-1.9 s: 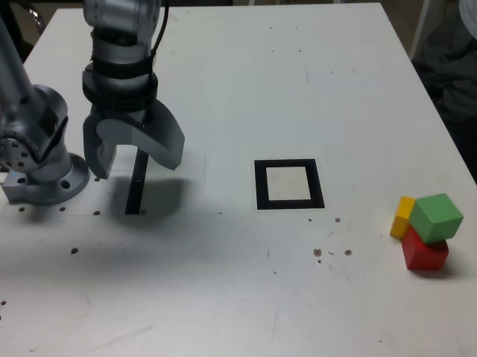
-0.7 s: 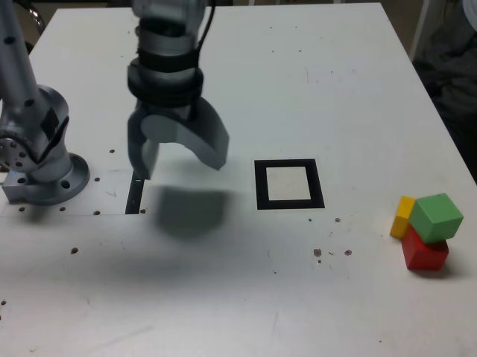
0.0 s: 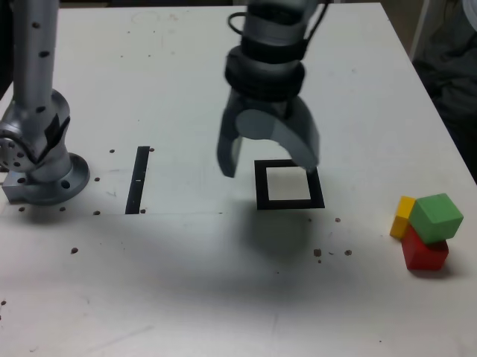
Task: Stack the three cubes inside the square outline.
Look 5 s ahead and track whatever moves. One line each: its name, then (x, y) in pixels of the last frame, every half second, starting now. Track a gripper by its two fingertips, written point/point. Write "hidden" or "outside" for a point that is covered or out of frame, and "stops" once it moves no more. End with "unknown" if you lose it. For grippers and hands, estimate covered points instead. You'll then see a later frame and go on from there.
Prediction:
green cube: (435, 219) (435, 219) (435, 219) (435, 219) (435, 219) (435, 219) (404, 211) (362, 223) (347, 230) stops
red cube: (424, 246) (424, 246) (424, 246) (424, 246) (424, 246) (424, 246) (407, 244) (402, 244) stops
gripper: (306, 184)/(236, 166) (370, 182)/(296, 165) (448, 177)/(366, 167) outside/(430, 160) outside/(473, 175) outside outside/(442, 224) outside/(403, 219) outside/(388, 226) (466, 260)/(379, 240) (464, 274)/(380, 253)

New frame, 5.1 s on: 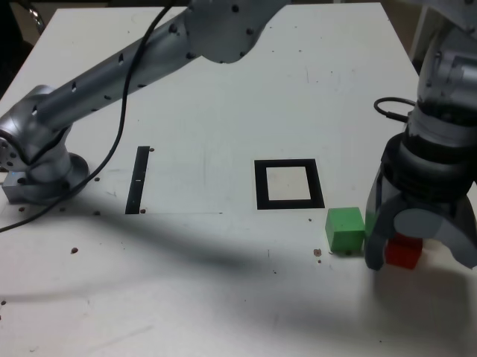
red cube: (402, 244) (402, 244) (401, 244) (399, 244) (373, 195) (347, 146) (308, 138) (299, 155) (291, 165) (291, 177) (289, 180)
gripper: (462, 277)/(381, 256) (427, 281)/(380, 269) (407, 271)/(384, 265) (408, 271)/(385, 265) (414, 235)/(389, 230) (361, 170)/(337, 166) (318, 158)/(297, 155) (308, 175)/(288, 173) (300, 184)/(281, 183) (335, 197)/(279, 192) (340, 200)/(273, 194)

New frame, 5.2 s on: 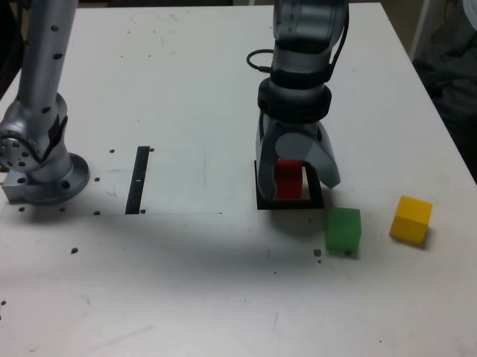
yellow cube: (411, 220) (411, 220) (411, 220) (411, 220) (411, 220) (411, 220) (409, 220) (399, 213) (367, 179) (335, 145) (312, 130)
gripper: (340, 195)/(273, 190) (345, 172)/(277, 170) (375, 129)/(300, 130) (449, 159)/(367, 151) (470, 209)/(390, 194) (436, 234)/(388, 222) (417, 227)/(396, 221) (414, 226)/(393, 220) (410, 190)/(388, 185) (356, 142)/(335, 139) (314, 137)/(294, 136)

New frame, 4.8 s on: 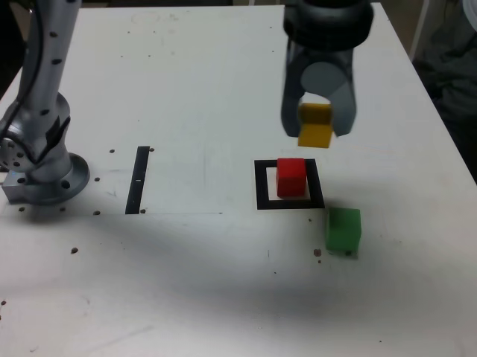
green cube: (343, 230) (343, 230) (343, 230) (343, 230) (343, 230) (343, 230) (343, 230) (343, 230) (343, 230) (341, 229) (337, 208)
yellow cube: (315, 125) (308, 138) (300, 152) (294, 160) stops
gripper: (325, 130)/(305, 128) (307, 150)/(288, 148) (318, 160)/(285, 157) (345, 163)/(275, 157) (349, 134)/(278, 131) (379, 153)/(300, 145) (384, 211)/(309, 196) (383, 246)/(312, 228) (337, 255)/(314, 249) (335, 254)/(317, 249) (338, 236)/(319, 231)

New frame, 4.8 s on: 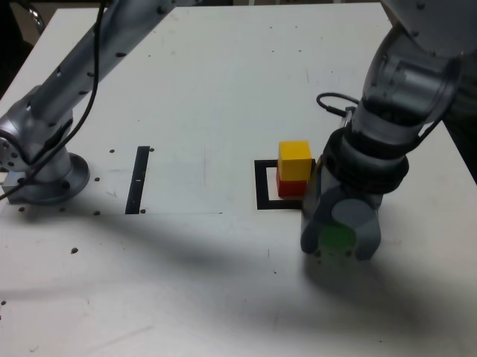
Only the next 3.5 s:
green cube: (338, 228) (336, 179) (315, 135) (303, 124) (297, 124) (297, 132) (296, 138) (296, 138)
gripper: (336, 252)/(318, 247) (339, 207)/(319, 203) (325, 161)/(305, 158) (299, 138)/(279, 136) (301, 149)/(282, 146) (349, 160)/(278, 148) (347, 162)/(275, 149) (308, 132)/(235, 120)

